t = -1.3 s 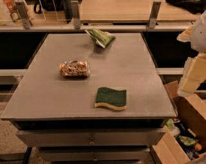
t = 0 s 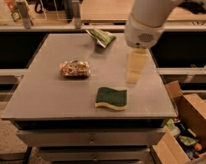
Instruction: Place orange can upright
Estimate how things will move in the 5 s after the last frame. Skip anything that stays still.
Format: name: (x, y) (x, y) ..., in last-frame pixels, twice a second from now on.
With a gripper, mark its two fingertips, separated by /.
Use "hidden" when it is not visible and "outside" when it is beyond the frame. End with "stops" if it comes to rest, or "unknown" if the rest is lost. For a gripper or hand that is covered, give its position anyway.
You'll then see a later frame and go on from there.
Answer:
orange can: (75, 69) (75, 69) (75, 69) (75, 69) (75, 69) (75, 69) (72, 69) (68, 70) (64, 70) (66, 63) (70, 60)
robot gripper: (130, 86)/(132, 39) (109, 86)/(110, 41) (87, 86)/(89, 42) (78, 86)/(80, 44) (74, 86)/(76, 47) (74, 85)/(76, 51) (71, 83)/(73, 56) (67, 81)/(69, 62) (64, 80)/(65, 63) (64, 72)/(66, 56) (67, 69)/(70, 53)

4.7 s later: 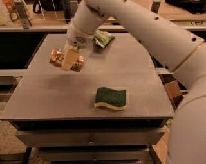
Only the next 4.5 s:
orange can: (67, 60) (69, 60) (72, 59) (76, 55) (80, 50) (82, 52) (84, 58) (86, 63) stops
robot gripper: (64, 70)/(67, 53) (67, 69)/(70, 53) (69, 68)/(71, 52) (73, 64)/(75, 47) (77, 59)/(79, 42) (79, 61)/(81, 44) (82, 66)/(84, 49) (83, 71)/(86, 55) stops

